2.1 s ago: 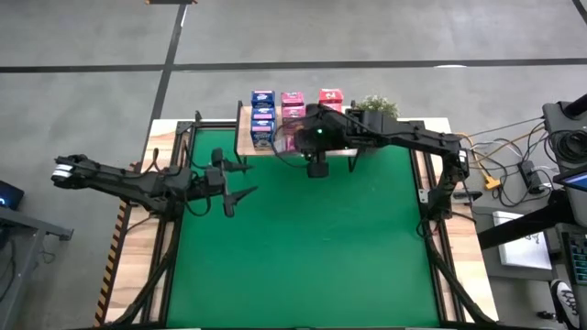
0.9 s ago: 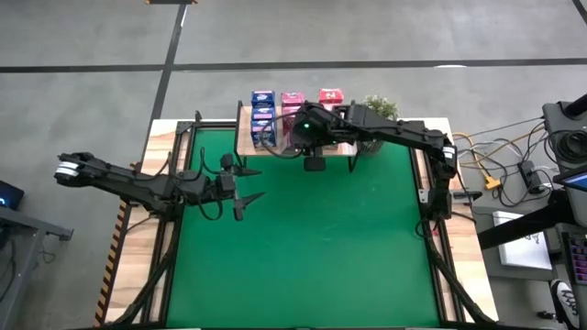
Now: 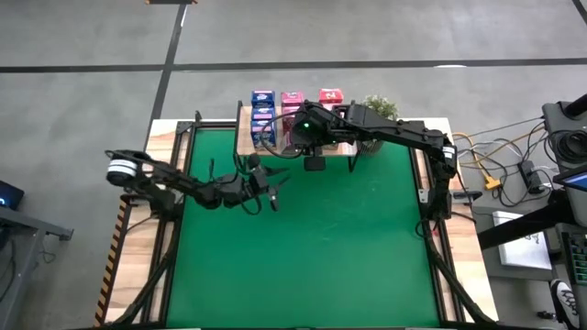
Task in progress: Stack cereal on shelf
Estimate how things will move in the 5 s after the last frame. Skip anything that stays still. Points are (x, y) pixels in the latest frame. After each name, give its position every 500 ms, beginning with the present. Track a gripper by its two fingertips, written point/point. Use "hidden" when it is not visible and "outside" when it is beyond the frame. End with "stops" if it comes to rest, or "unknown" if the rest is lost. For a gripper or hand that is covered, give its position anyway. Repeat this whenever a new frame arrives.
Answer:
robot's left gripper: (289, 170)/(291, 176) (294, 162)/(294, 162) (294, 159)/(294, 159) (294, 158)/(294, 158) (293, 155)/(293, 155) (293, 156)/(293, 156) (293, 158)/(293, 158) (293, 158)/(293, 158) (293, 158)/(293, 158) (295, 163)/(295, 163) (291, 182)/(291, 182)
robot's right gripper: (299, 144)/(299, 134) (299, 144)/(299, 134) (298, 144)/(298, 131) (295, 139)/(296, 125) (286, 148)/(286, 144) (291, 140)/(291, 140) (293, 141)/(293, 141) (283, 146)/(283, 146) (282, 142)/(282, 142) stops

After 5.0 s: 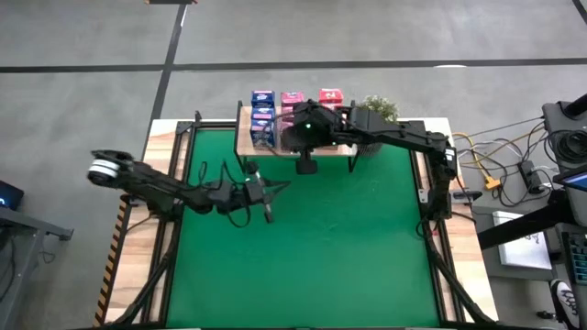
robot's left gripper: (291, 182)/(291, 182) (265, 172)/(265, 172) (255, 169)/(255, 169) (255, 170)/(255, 170) (255, 170)/(255, 170) (256, 170)/(256, 170) (256, 170)/(256, 170) (256, 170)/(256, 170) (256, 170)/(256, 170) (253, 171)/(253, 171) (238, 190)/(238, 190)
robot's right gripper: (286, 142)/(286, 142) (282, 129)/(282, 129) (285, 132)/(285, 132) (286, 133)/(286, 133) (286, 131)/(286, 131) (299, 146)/(299, 146) (301, 142)/(301, 142) (302, 141)/(302, 141) (301, 140)/(301, 140) (303, 144)/(303, 144) (310, 168)/(310, 168)

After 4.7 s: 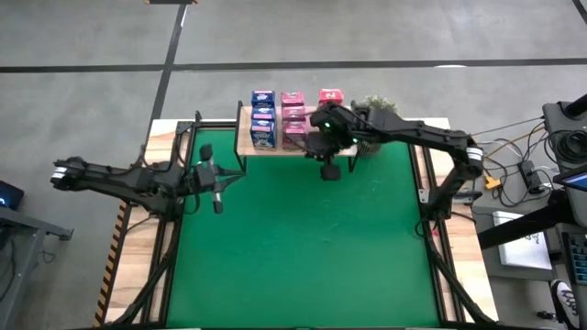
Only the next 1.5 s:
robot's left gripper: (246, 173)/(246, 173) (238, 193)/(238, 193) (237, 200)/(237, 200) (236, 203)/(236, 203)
robot's right gripper: (304, 156)/(304, 156) (313, 175)/(313, 174) (331, 180)/(331, 180) (344, 184)/(344, 184)

